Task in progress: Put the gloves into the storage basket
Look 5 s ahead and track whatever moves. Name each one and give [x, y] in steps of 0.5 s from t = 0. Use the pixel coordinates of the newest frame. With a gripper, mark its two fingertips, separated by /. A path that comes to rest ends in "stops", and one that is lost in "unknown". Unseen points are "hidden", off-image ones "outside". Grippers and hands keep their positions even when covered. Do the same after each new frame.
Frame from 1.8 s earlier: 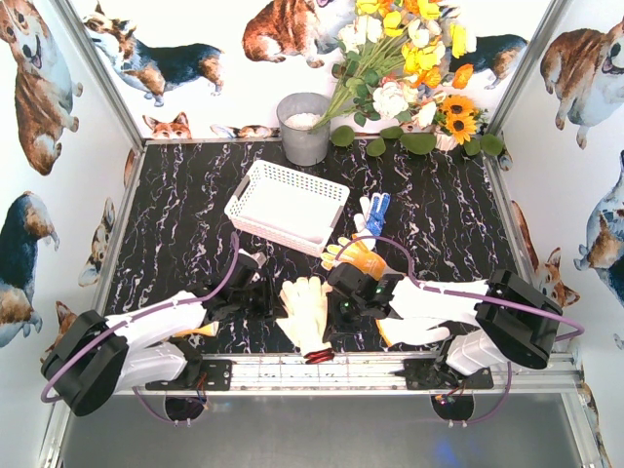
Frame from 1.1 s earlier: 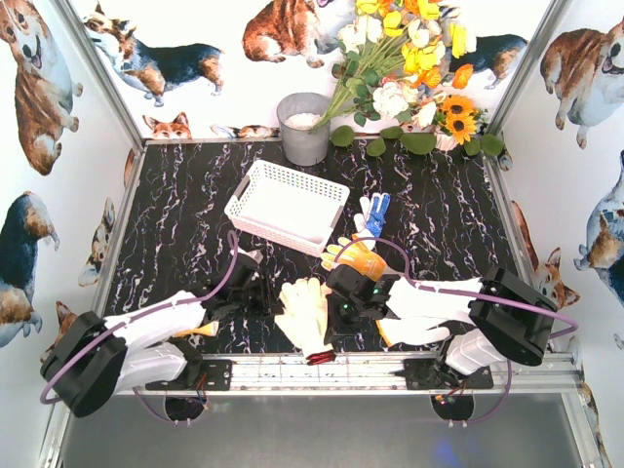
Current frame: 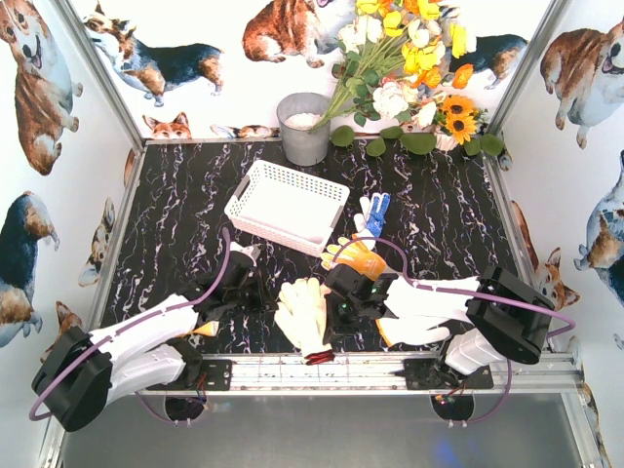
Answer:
robot's right gripper: [325, 342]/[325, 342] [325, 342]/[325, 342] [323, 341]/[329, 341] [309, 336]/[320, 329] [307, 350]/[318, 342] [312, 353]/[316, 350] [313, 354]/[314, 353] [309, 361]/[318, 352] [315, 355]/[316, 354] [317, 359]/[318, 358] [311, 363]/[312, 362]

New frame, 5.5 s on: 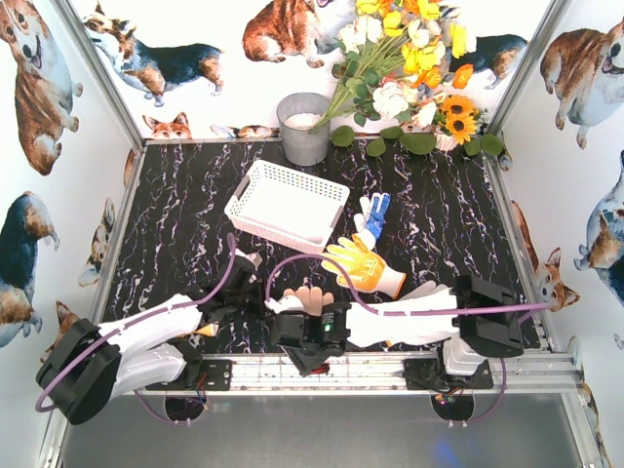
cream glove with red cuff: [306, 328] [305, 328] [305, 329] [306, 326] [308, 318] [309, 311] stops
robot's left gripper: [275, 316]/[281, 314] [276, 295]/[292, 292] [285, 309]/[301, 305] [288, 307]/[299, 305] [296, 294]/[304, 293] [287, 288]/[299, 287] [296, 282]/[303, 281] [301, 282]/[305, 281] [302, 282]/[306, 282] [303, 282]/[303, 282] [298, 279]/[298, 279]
robot's right gripper: [303, 367]/[315, 356] [317, 317]/[334, 311] [317, 325]/[333, 326] [318, 323]/[330, 324] [325, 315]/[332, 316] [333, 306]/[343, 309] [332, 304]/[341, 306] [330, 307]/[337, 309] [331, 307]/[337, 309] [333, 308]/[334, 308] [331, 305]/[332, 305]

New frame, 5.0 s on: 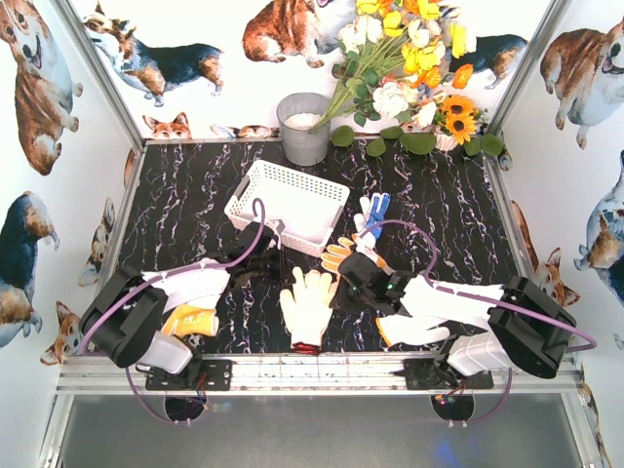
robot's left gripper: [297, 279]/[297, 279] [291, 280]/[291, 280] [287, 283]/[287, 283] [278, 275]/[286, 275] [300, 281]/[303, 281] [287, 295]/[291, 295] [289, 290]/[295, 291] [297, 316]/[298, 316] [294, 322]/[295, 322] [287, 305]/[294, 306] [293, 296]/[310, 313]
robot's right gripper: [331, 305]/[332, 305] [325, 302]/[326, 302] [323, 305]/[327, 305] [316, 301]/[329, 302] [311, 317]/[323, 320] [317, 320]/[321, 320] [315, 323]/[328, 326] [310, 325]/[322, 329] [304, 326]/[313, 331] [307, 329]/[308, 330] [310, 314]/[310, 315]

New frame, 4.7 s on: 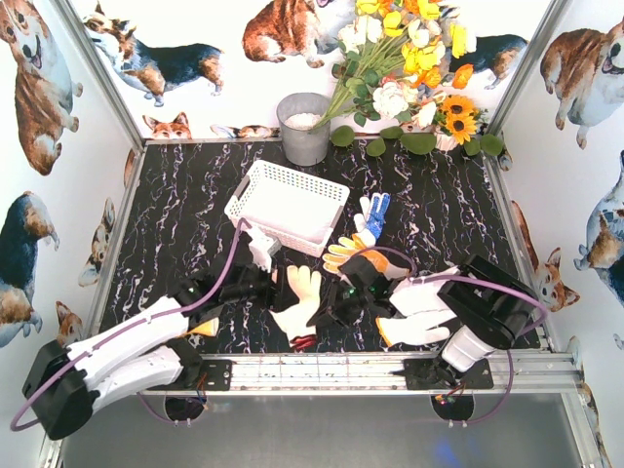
cream glove with red cuff: [298, 306] [302, 297] [303, 292] [302, 292] [303, 292] [305, 293] [306, 294] [310, 293] [317, 292] [314, 275] [292, 259]
robot's left gripper: [286, 292]/[301, 298] [294, 294]/[312, 317] [303, 303]/[320, 332] [300, 305]/[309, 317] [305, 309]/[305, 310] [307, 312]/[308, 313] [309, 313]/[310, 314] [306, 306]/[318, 318] [264, 253]/[294, 267] [206, 232]/[240, 234] [183, 229]/[219, 229]
robot's right gripper: [309, 324]/[310, 325] [310, 311]/[311, 312] [309, 306]/[310, 307] [307, 301]/[307, 302] [307, 293]/[313, 305] [303, 293]/[315, 309] [301, 303]/[310, 313] [304, 308]/[304, 308] [310, 300]/[310, 300] [312, 288]/[312, 288] [295, 272]/[295, 271]

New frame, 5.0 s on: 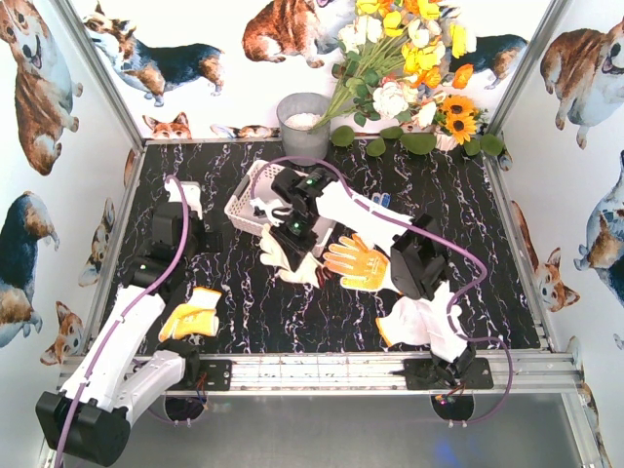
cream glove with red cuff: [291, 257] [288, 231] [283, 219] [280, 209] [280, 203] [287, 202] [286, 204] stops
robot's right gripper: [294, 269]/[294, 268] [291, 241]/[291, 240] [289, 229]/[289, 228] [283, 217]/[283, 217] [281, 211]/[282, 211] [286, 212]/[286, 211] [283, 215]/[283, 214] [285, 217]/[286, 217] [285, 217]/[289, 210] [285, 207]/[288, 203] [287, 218]/[287, 216]

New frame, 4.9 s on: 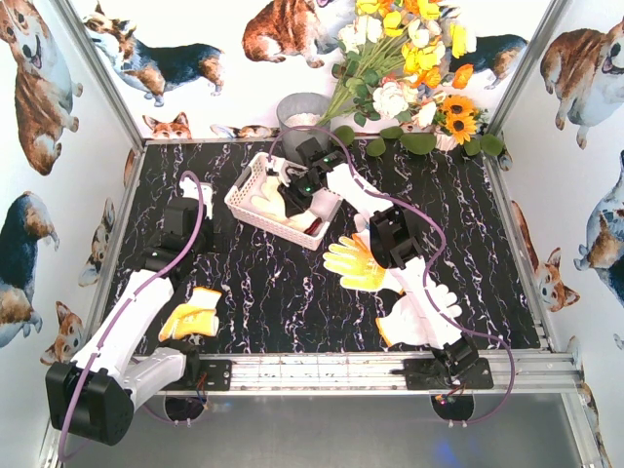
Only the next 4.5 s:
folded yellow and white glove: [192, 316] [192, 316] [192, 316] [192, 316] [192, 316] [193, 316] [193, 317] [195, 316] [248, 292] [300, 268]
robot's left gripper: [191, 232]/[226, 234] [192, 232]/[227, 235] [192, 233]/[227, 235] [192, 232]/[227, 234] [187, 235]/[223, 232] [177, 292]/[206, 268] [180, 331]/[198, 301] [196, 322]/[203, 310] [239, 271]/[239, 271] [297, 264]/[297, 264]
robot's right gripper: [285, 215]/[286, 213] [288, 223]/[290, 213] [283, 223]/[290, 199] [278, 206]/[287, 180] [279, 174]/[302, 152] [332, 222]/[363, 216] [363, 249]/[395, 250] [361, 256]/[391, 258] [334, 258]/[357, 260] [307, 278]/[326, 285]

